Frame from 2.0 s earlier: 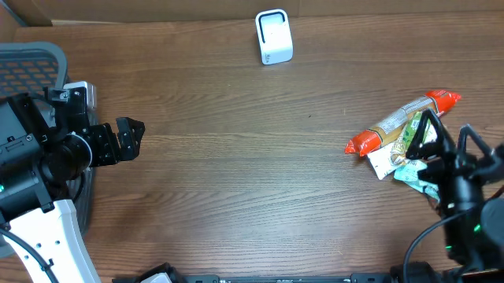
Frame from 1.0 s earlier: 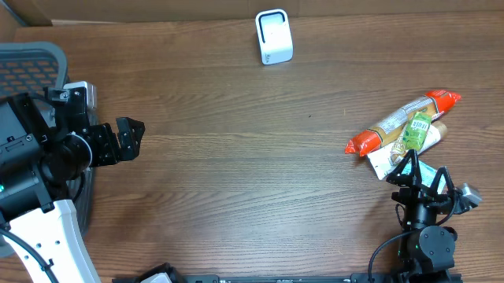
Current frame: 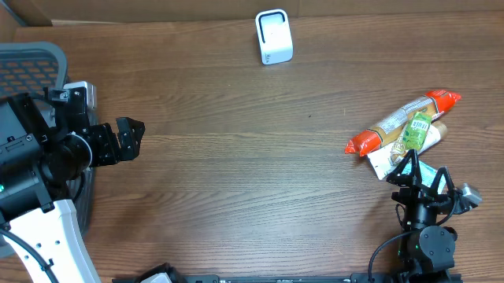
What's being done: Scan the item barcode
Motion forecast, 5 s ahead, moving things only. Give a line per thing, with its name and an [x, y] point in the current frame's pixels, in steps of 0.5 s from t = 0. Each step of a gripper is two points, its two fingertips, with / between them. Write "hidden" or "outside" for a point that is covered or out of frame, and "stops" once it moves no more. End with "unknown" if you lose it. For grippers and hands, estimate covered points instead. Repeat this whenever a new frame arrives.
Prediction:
robot's left gripper: [95, 132]/[140, 126] [95, 132]/[140, 126] [95, 132]/[140, 126] [95, 132]/[140, 126] [93, 129]/[138, 123] [104, 132]/[149, 132] [138, 183]/[183, 185] [164, 195]/[200, 198] [175, 187]/[210, 202] [176, 183]/[210, 198] [178, 184]/[212, 198]
robot's right gripper: [412, 151]/[441, 168] [398, 151]/[438, 160] [381, 157]/[426, 158] stops

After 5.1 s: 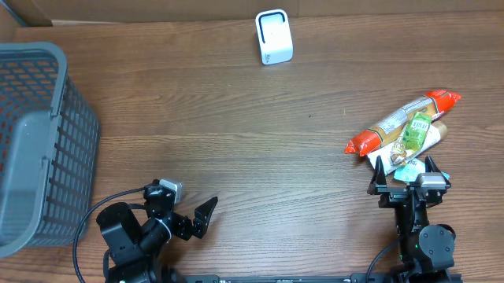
robot's left gripper: [180, 184]/[214, 199] [180, 185]/[214, 199] [194, 185]/[228, 209] [197, 193]/[230, 217] [177, 176]/[216, 192] [145, 154]/[184, 154] [147, 154]/[184, 154] [159, 171]/[193, 166] [155, 167]/[190, 164] stops

